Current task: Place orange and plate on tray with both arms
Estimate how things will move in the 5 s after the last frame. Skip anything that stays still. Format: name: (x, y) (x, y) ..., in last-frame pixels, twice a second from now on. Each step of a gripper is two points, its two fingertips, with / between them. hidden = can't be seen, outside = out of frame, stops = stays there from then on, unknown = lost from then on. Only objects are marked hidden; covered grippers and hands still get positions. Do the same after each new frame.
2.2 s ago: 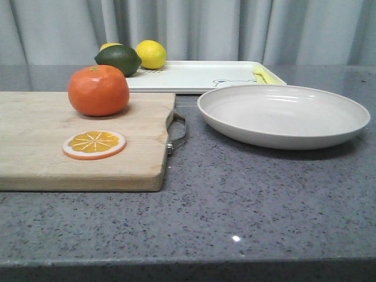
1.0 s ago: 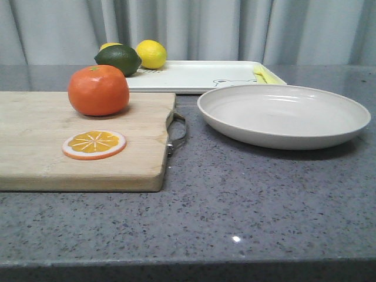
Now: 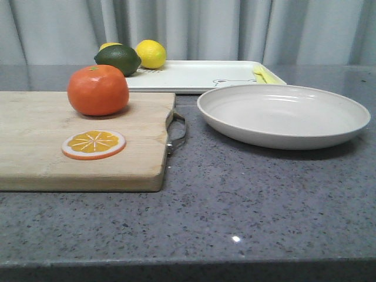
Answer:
whole orange: (98, 90) (98, 90) (98, 90) (98, 90) (98, 90) (100, 91) (129, 74) (194, 63) (253, 99) stops
robot's left gripper: outside outside outside (25, 23)/(70, 17) (82, 69)/(125, 64) (85, 84)/(126, 80) (99, 72)/(130, 67) (208, 51)/(243, 46) (239, 89)/(275, 88) (236, 85)/(282, 84) (243, 37)/(276, 32)

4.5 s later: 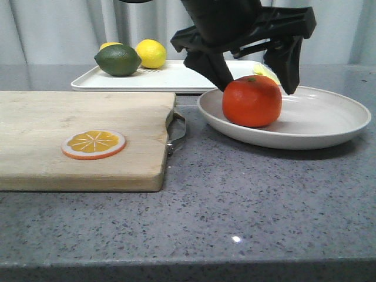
whole orange: (253, 101) (253, 101) (253, 101) (253, 101) (253, 101) (253, 101) (253, 101) (253, 101) (250, 100) (245, 99) (239, 71)
white round plate: (284, 116) (284, 116) (284, 116) (284, 116) (284, 116) (284, 116) (284, 116) (284, 116) (281, 115) (278, 114) (272, 88)
robot's left gripper: (236, 85)/(282, 84) (243, 37)/(276, 32) (202, 9)/(211, 7) (90, 2)/(90, 2) outside outside stops
robot's right gripper: outside outside outside outside outside outside outside (337, 92)/(358, 99) (336, 99)/(354, 105) (343, 104)/(345, 105) (347, 95)/(349, 96)

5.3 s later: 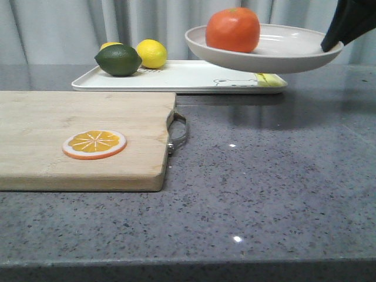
whole orange: (233, 31) (192, 18) (183, 43) (182, 57) (181, 61) stops
white round plate: (264, 48) (214, 35) (202, 56) (200, 66) (200, 69) (201, 72) stops
robot's right gripper: (331, 47)/(333, 48) (273, 39)/(275, 40) (249, 58)/(251, 59) (249, 68)/(251, 69) (248, 65)/(252, 67) (246, 61)/(255, 67) (254, 37)/(271, 46) outside outside outside outside

